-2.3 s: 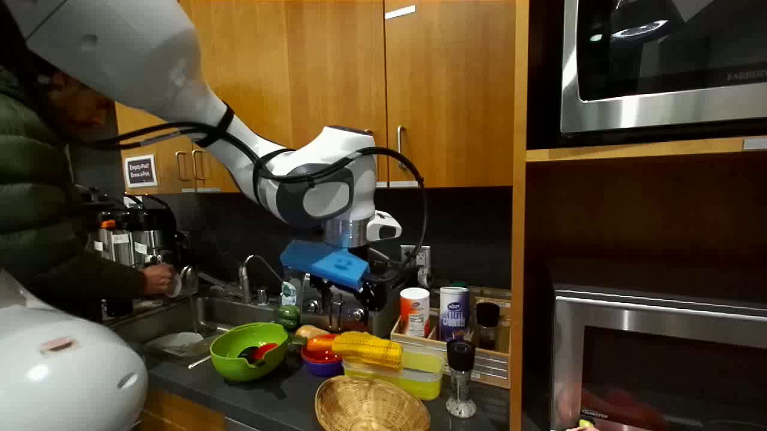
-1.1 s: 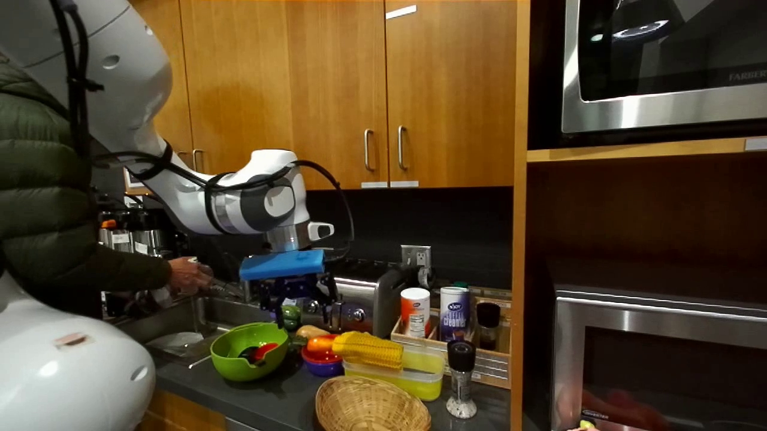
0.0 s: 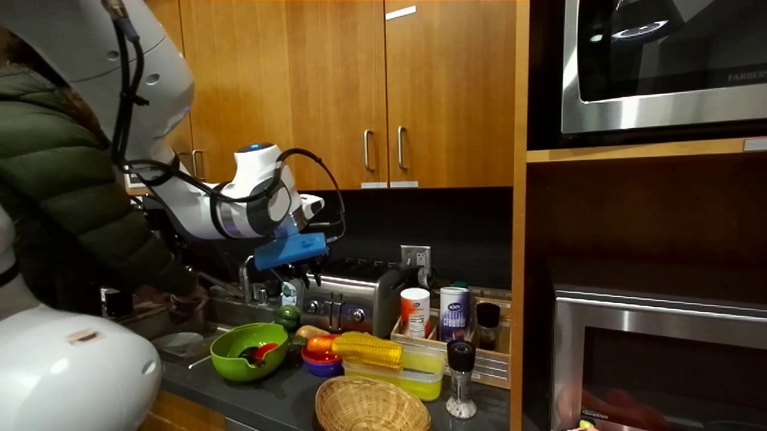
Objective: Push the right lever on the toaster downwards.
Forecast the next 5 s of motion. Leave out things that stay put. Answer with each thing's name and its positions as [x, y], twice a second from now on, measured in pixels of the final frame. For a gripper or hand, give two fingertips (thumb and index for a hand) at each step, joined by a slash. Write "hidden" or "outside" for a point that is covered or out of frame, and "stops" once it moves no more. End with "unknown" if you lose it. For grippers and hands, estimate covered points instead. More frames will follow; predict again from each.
gripper: [321, 283]/[310, 286] [321, 287]/[321, 287] [343, 295]/[332, 297] [379, 312]/[358, 313] [341, 311]/[341, 311] [313, 303]/[313, 303] [311, 301]/[311, 301] [314, 304]/[314, 304] [300, 302]/[299, 302] [316, 282]/[316, 283] [318, 288]/[318, 288]

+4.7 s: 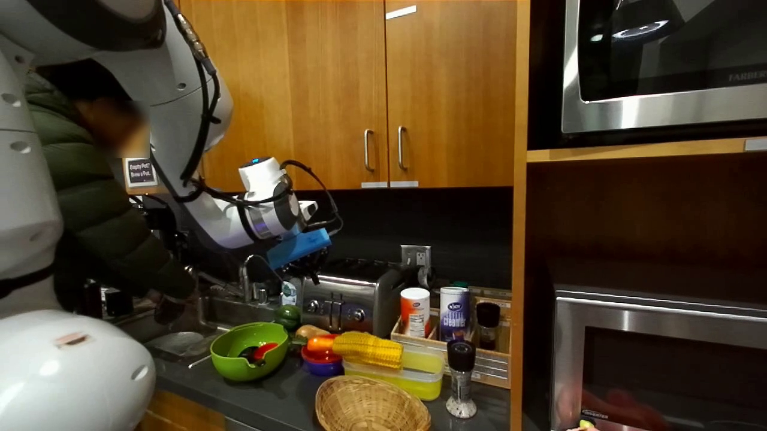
black toaster lever: [339, 298] [339, 298] [339, 298] [339, 298] [339, 298] [339, 298] [339, 299] [339, 304] [339, 311] [338, 317] hidden
human hand on the left: [187, 297]/[187, 309] [188, 297]/[187, 309] [187, 297]/[187, 308] [186, 297]/[187, 308] [190, 293]/[187, 311] [206, 292]/[194, 312] [210, 294]/[197, 312] [201, 302]/[198, 318] [199, 297]/[197, 311] [199, 288]/[196, 299] [191, 293]/[187, 305]
gripper: [318, 282]/[318, 282] [319, 292]/[319, 292] [324, 290]/[324, 290] [331, 285]/[330, 285] [340, 290]/[340, 290] [342, 296]/[341, 296] [342, 301]/[342, 301] [342, 307]/[342, 307] [342, 310]/[342, 310] [343, 316]/[343, 316] [344, 321]/[343, 321]

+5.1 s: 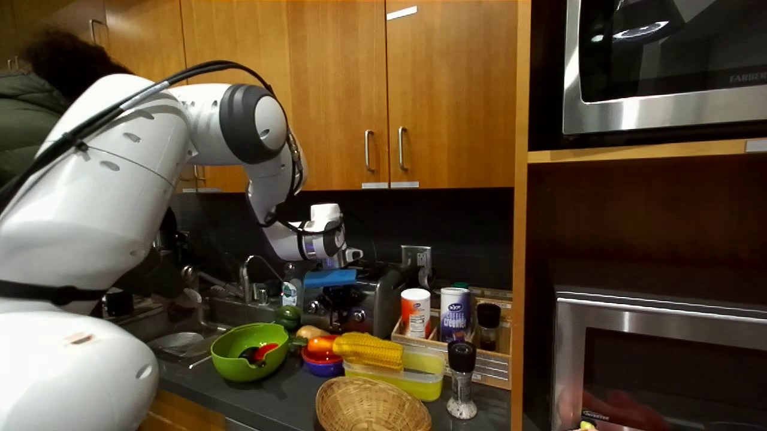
human hand on the left: [189, 295]/[186, 306] [193, 307]/[189, 322] [199, 306]/[193, 323] [205, 304]/[197, 322] [200, 302]/[192, 320] [186, 300]/[179, 317] [173, 298]/[167, 315] [171, 299]/[165, 315] [168, 299]/[162, 315] [156, 297]/[145, 315] [140, 298]/[133, 318]
human hand on the right: outside outside outside outside outside outside [201, 298]/[201, 313] [198, 297]/[199, 311] [195, 296]/[198, 308] [210, 283]/[210, 292] [228, 257]/[237, 255]

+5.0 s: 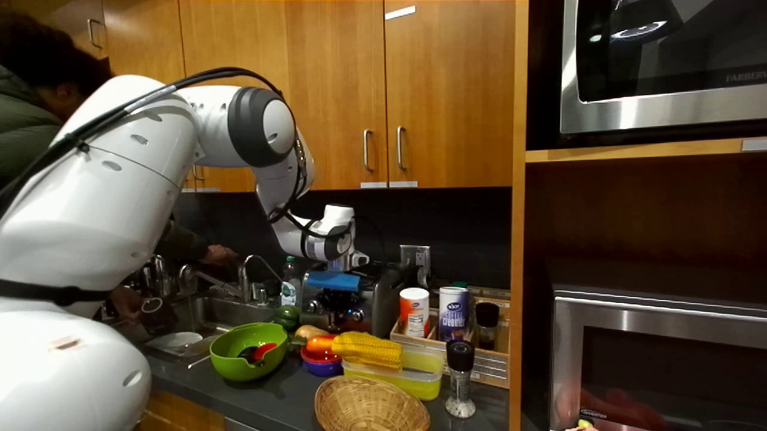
human hand on the left: [140, 298]/[133, 318] [140, 298]/[131, 318] [139, 296]/[127, 317] [128, 295]/[120, 309] outside outside outside outside outside outside outside
human hand on the right: [228, 257]/[237, 255] [224, 263]/[237, 260] [227, 261]/[241, 260] [201, 276]/[207, 283] [182, 284]/[183, 298] outside outside outside outside outside outside
gripper: [338, 323]/[338, 323] [315, 331]/[315, 331] [323, 334]/[322, 333] [320, 327]/[319, 327] [310, 308]/[310, 308] [315, 292]/[315, 292] [329, 288]/[329, 288] [330, 291]/[330, 291] [340, 294]/[340, 294] [340, 295]/[340, 295] [340, 301]/[340, 301]

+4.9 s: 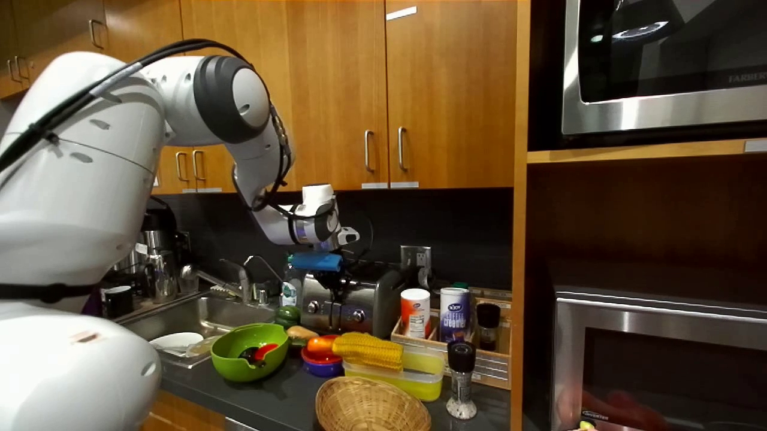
black toaster lever: [339, 300] [338, 309] [338, 316] [338, 321] [337, 324] hidden hidden hidden hidden [337, 324] [337, 324]
gripper: [340, 299]/[340, 299] [339, 307]/[339, 307] [339, 314]/[339, 314] [339, 320]/[339, 320] stops

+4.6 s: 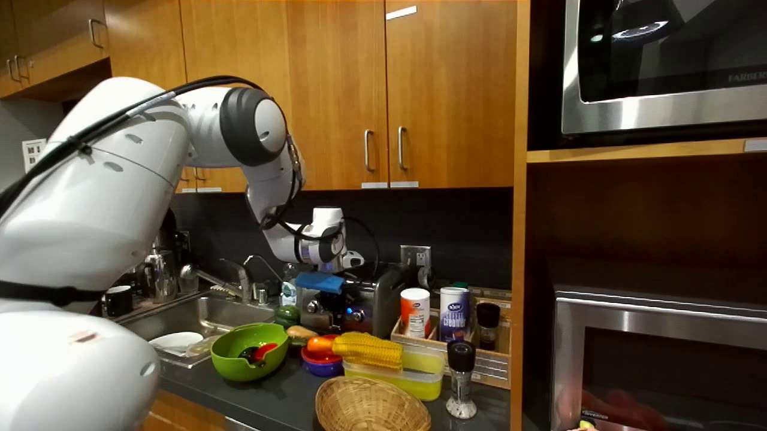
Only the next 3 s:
gripper: [339, 323]/[338, 323] [338, 323]/[337, 323] [324, 334]/[324, 334] [310, 323]/[309, 323] [311, 307]/[309, 308] [305, 310]/[295, 312] [307, 309]/[291, 312]

